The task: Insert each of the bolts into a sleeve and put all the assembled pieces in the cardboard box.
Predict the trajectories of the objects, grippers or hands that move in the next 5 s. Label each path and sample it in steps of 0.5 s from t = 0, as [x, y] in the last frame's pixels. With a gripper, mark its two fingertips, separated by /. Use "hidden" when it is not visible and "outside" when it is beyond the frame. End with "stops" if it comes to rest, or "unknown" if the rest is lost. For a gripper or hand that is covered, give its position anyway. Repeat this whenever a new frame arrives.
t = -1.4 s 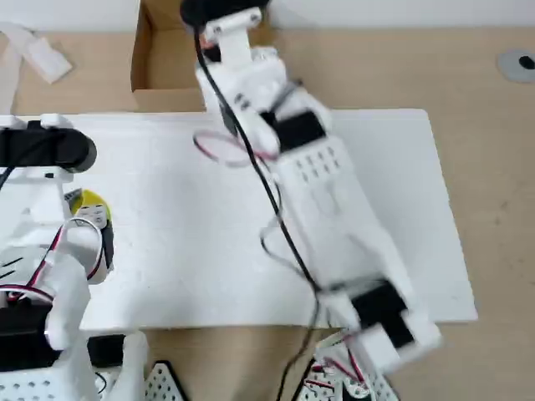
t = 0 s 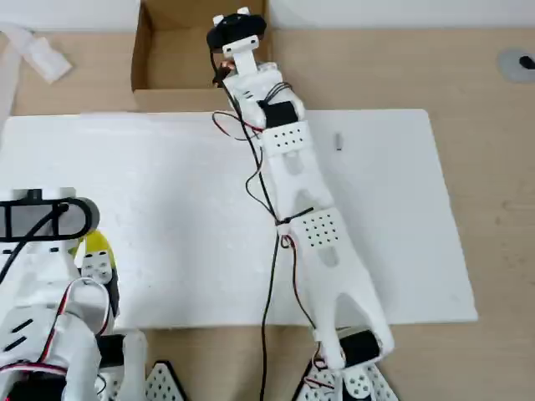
left gripper: [74, 237]/[86, 233] [74, 237]/[86, 233] [74, 238]/[87, 234] [78, 242]/[89, 238] [81, 237]/[92, 233] [84, 232]/[95, 228] [94, 242]/[105, 238] [105, 259]/[116, 256] [111, 270]/[122, 266] stops
right gripper: [232, 77]/[249, 68] [239, 82]/[260, 72] [251, 91]/[277, 79] [282, 119]/[309, 106] [290, 171]/[318, 157] [298, 223]/[326, 208] [295, 249]/[322, 235] [292, 263]/[317, 249] [293, 269]/[316, 256] stops

